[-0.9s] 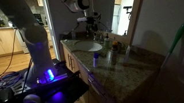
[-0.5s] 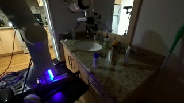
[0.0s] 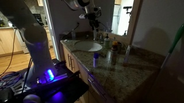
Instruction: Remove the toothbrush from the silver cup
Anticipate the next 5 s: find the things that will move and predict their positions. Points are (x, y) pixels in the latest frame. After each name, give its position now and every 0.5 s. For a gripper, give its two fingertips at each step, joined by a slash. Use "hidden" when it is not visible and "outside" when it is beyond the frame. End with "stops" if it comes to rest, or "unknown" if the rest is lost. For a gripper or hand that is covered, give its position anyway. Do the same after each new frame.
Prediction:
gripper: (97, 31)/(93, 30) (102, 17)/(99, 16) (108, 21)/(105, 20) (112, 25)/(109, 24) (111, 34)/(107, 32) (111, 35)/(107, 33) (113, 37)/(108, 35) (113, 39)/(109, 37) (115, 44)/(111, 41) (114, 44)/(111, 42) (114, 44)/(113, 43)

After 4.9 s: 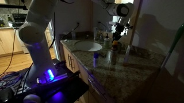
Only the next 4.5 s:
toothbrush: (117, 44) (117, 43) (118, 32) (106, 23) (97, 30) (99, 40) (103, 45) (108, 47) (109, 51) (108, 54)
gripper: (114, 44)/(113, 43) (114, 43)/(113, 43) (115, 31)/(114, 30) (104, 18)/(103, 18) (95, 27)/(94, 27) (95, 40)/(95, 39) (103, 42)/(103, 41) (106, 45)/(105, 44) (116, 43)/(115, 40) (121, 26)/(118, 24)

